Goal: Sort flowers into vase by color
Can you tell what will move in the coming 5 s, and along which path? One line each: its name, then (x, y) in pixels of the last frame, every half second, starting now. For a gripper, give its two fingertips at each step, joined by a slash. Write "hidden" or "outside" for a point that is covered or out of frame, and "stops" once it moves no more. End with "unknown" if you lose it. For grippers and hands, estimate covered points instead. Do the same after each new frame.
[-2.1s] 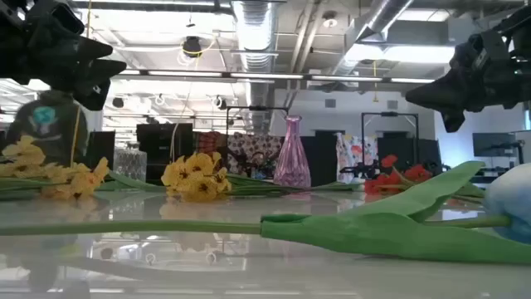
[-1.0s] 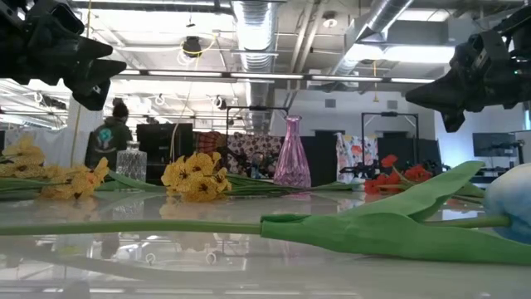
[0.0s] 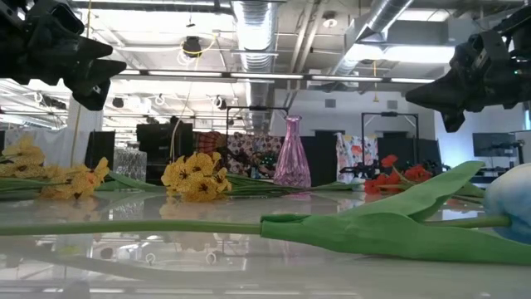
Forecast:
red flower bunch: (407, 180) (407, 180) (407, 180) (407, 180) (407, 180) (407, 180) (405, 181) (396, 171) (356, 119) (315, 67) (285, 28)
robot's left gripper: (122, 66)/(110, 54) (137, 77)/(133, 65) (137, 83)/(135, 67) (158, 72)/(158, 60) (183, 70)/(183, 61) (185, 79)/(186, 71) (183, 81)/(184, 69) (182, 81)/(184, 68) (182, 81)/(185, 68) (183, 81)/(185, 70) (181, 85)/(184, 73)
robot's right gripper: (405, 100)/(405, 102) (405, 100)/(405, 102) (403, 83)/(402, 86) (390, 28)/(389, 28) (439, 82)/(439, 82) (420, 147)/(433, 146) (420, 189)/(444, 186) (422, 198)/(429, 198) (357, 136)/(358, 136) (299, 30)/(299, 31) (280, 58)/(281, 58)

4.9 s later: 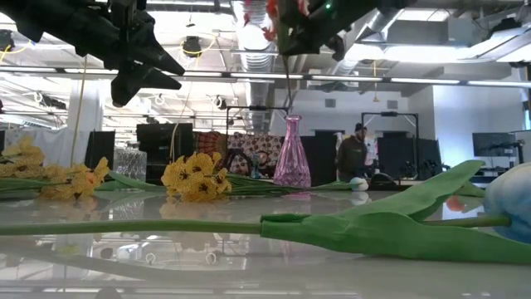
red flower bunch: (283, 25) (291, 40) (299, 56) (307, 71) stops
red flower bunch: hidden hidden hidden hidden hidden hidden hidden (508, 175) (453, 149) (399, 73) (373, 13)
pink glass vase: (292, 158) (300, 158) (308, 158) (315, 159) stops
robot's left gripper: (181, 85)/(184, 73) (181, 86)/(183, 74) (179, 89)/(181, 78) (177, 93)/(180, 82) (174, 98)/(178, 89) (174, 99)/(178, 90) stops
robot's right gripper: (282, 53)/(282, 54) (283, 68)/(285, 68) (286, 65)/(294, 67) (322, 43)/(334, 60) (465, 29)/(489, 58) outside outside outside (482, 188)/(487, 189) (389, 78)/(390, 80) (359, 37)/(361, 39)

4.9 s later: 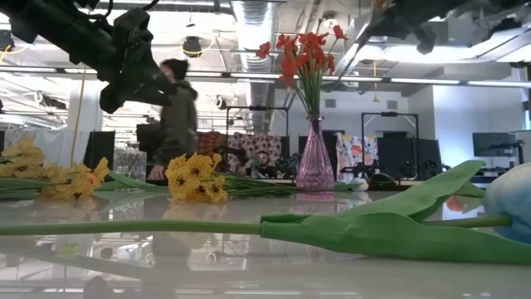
red flower bunch: (377, 10) (357, 25) (348, 35) (334, 47) (332, 47) (328, 51) (331, 54) (335, 56) stops
robot's left gripper: (172, 102)/(176, 93) (168, 107)/(173, 98) (168, 107)/(172, 98) (166, 110)/(171, 100) (166, 110)/(170, 101) (164, 112)/(168, 103) (164, 112)/(168, 103) (164, 112)/(168, 103) (165, 112)/(169, 104) (164, 112)/(168, 103) (160, 116)/(165, 107)
robot's right gripper: (364, 32)/(365, 34) (344, 45)/(346, 47) (337, 52)/(339, 54) (330, 61)/(332, 62) (331, 57)/(333, 59) (321, 77)/(323, 78) (325, 78)/(330, 82) (354, 95)/(363, 106) (456, 161)/(480, 160) (481, 190)/(505, 184) (476, 200)/(499, 198)

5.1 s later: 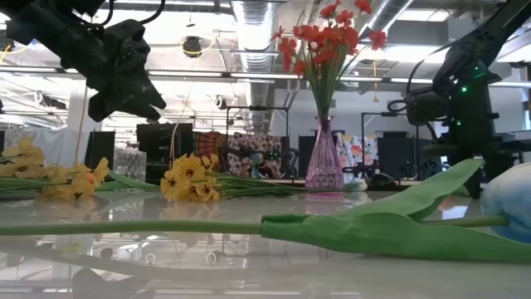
orange-red tulip: (466, 193) (440, 182) (407, 108) hidden hidden hidden hidden (421, 5) (421, 6) (403, 8) (373, 23)
robot's left gripper: (160, 116)/(165, 107) (160, 116)/(165, 107) (160, 116)/(164, 106) (160, 116)/(164, 107) (170, 99)/(174, 86) (255, 8)/outside (331, 10)/(335, 1) (333, 48)/(337, 42) (331, 53)/(335, 47) outside (264, 33)/(267, 25)
robot's right gripper: (474, 199)/(492, 198) (455, 188)/(455, 188) (401, 106)/(401, 106) outside outside outside outside outside outside outside (358, 22)/(358, 22)

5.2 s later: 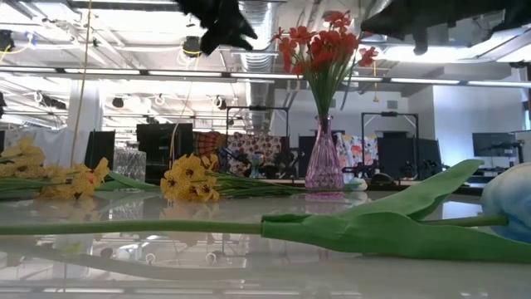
red flower bunch: (317, 69) (315, 69) (303, 69) (289, 67) (289, 67) (286, 67) (277, 65) stops
red flower bunch: (334, 62) (332, 62) (320, 62) (307, 60) (307, 60) (304, 58) (296, 54) stops
orange-red tulip: (362, 33) (356, 31) (351, 32) (346, 25) (343, 19) (336, 30) (328, 29) (316, 37) (317, 58) (334, 68) (407, 184)
pink glass vase: (324, 159) (323, 159) (312, 158) (295, 158) (295, 158) (292, 157) (282, 156) stops
robot's left gripper: (252, 49)/(256, 40) (235, 89)/(239, 80) (236, 88)/(240, 78) (253, 111)/(257, 103) (277, 133)/(283, 128) (284, 124)/(291, 118) (288, 133)/(296, 127) (290, 134)/(293, 132) stops
robot's right gripper: (361, 29)/(361, 29) (353, 37)/(353, 37) (345, 47)/(345, 48) (345, 32)/(345, 33) (342, 20)/(342, 20) (332, 36)/(332, 37) (326, 35)/(326, 35) (310, 42)/(310, 42) (308, 66)/(308, 67) (348, 34)/(350, 39) (356, 92)/(365, 104)

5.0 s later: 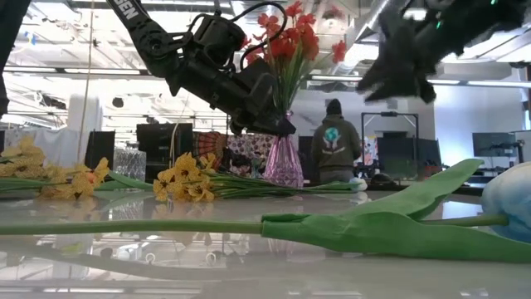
orange-red tulip: (407, 184) (402, 193) (402, 193) (402, 193) (402, 193) (415, 190) (411, 137) (391, 52) (393, 21) (383, 61) (365, 68)
robot's left gripper: (288, 137)/(291, 135) (287, 139)/(290, 137) (283, 140)/(293, 135) (260, 123)/(265, 116) (217, 81)/(221, 72) (195, 89)/(203, 77) (188, 70)/(197, 59) (207, 37)/outside (204, 12)/outside (260, 42)/outside (282, 55)/outside
robot's right gripper: (356, 92)/(365, 104) (366, 139)/(384, 151) (368, 157)/(384, 165) (371, 158)/(378, 161) (377, 188)/(377, 186) (387, 207)/(385, 205) (392, 131)/(392, 131) (385, 38)/(385, 38) outside (359, 66)/(359, 66) (351, 73)/(350, 73)

